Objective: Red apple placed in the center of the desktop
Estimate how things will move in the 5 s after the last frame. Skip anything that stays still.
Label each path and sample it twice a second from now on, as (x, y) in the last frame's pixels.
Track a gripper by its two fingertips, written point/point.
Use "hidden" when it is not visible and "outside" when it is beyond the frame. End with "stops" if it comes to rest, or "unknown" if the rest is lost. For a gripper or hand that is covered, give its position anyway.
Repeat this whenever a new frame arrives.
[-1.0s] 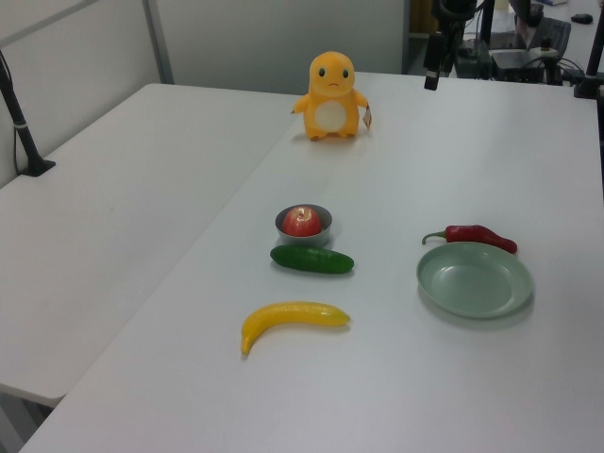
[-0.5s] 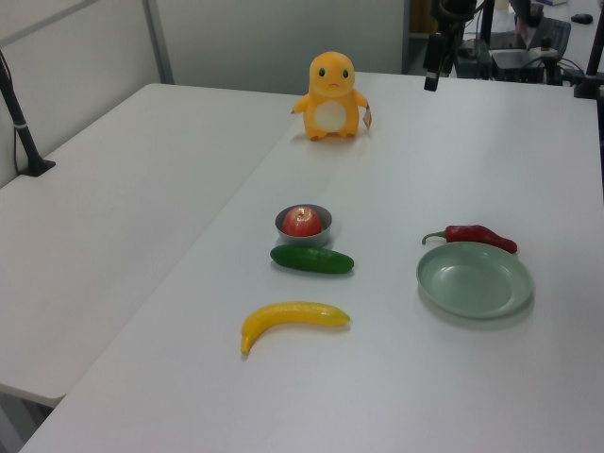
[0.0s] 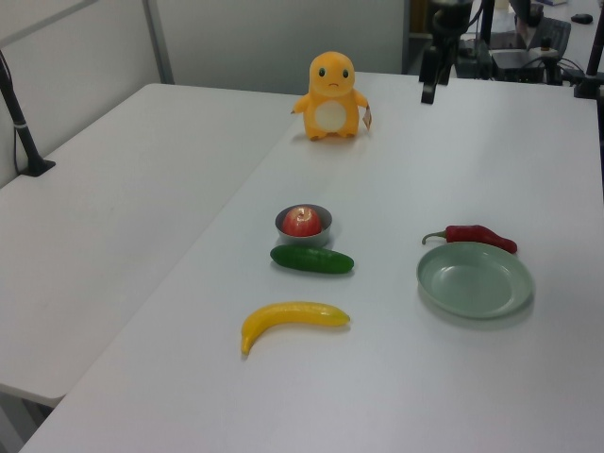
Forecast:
red apple: (302, 225) (302, 225) (302, 225) (302, 225) (302, 225) (302, 225) (302, 225) (302, 224) (301, 219) (299, 204) (309, 166)
gripper: (440, 86)/(426, 103) (390, 110)/(375, 127) (332, 150)/(318, 167) (302, 182)/(287, 200) (296, 204)/(282, 225) (295, 203)/(283, 227) (297, 206)/(287, 231) (296, 211)/(288, 233) (295, 207)/(288, 226) (293, 189)/(285, 207) (304, 151)/(293, 167)

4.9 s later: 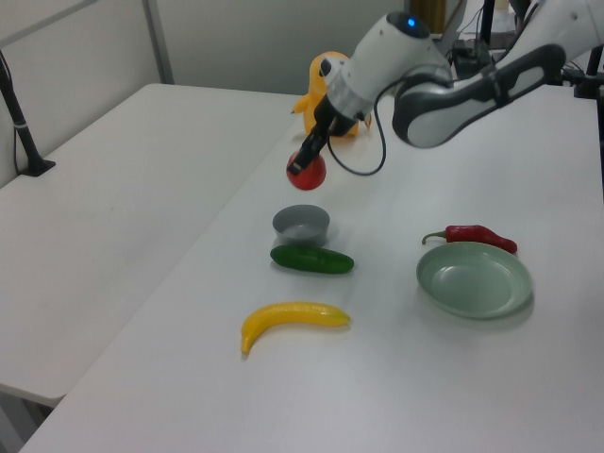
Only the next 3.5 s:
red apple: (306, 170) (333, 140) (382, 138) (418, 164) (429, 181) (433, 179) (441, 179) (435, 179)
gripper: (301, 155)/(291, 172) (329, 122)/(316, 138) (376, 121)/(364, 137) (411, 149)/(399, 167) (424, 169)/(412, 185) (424, 165)/(411, 182) (424, 152)/(407, 174) (428, 88)/(404, 103)

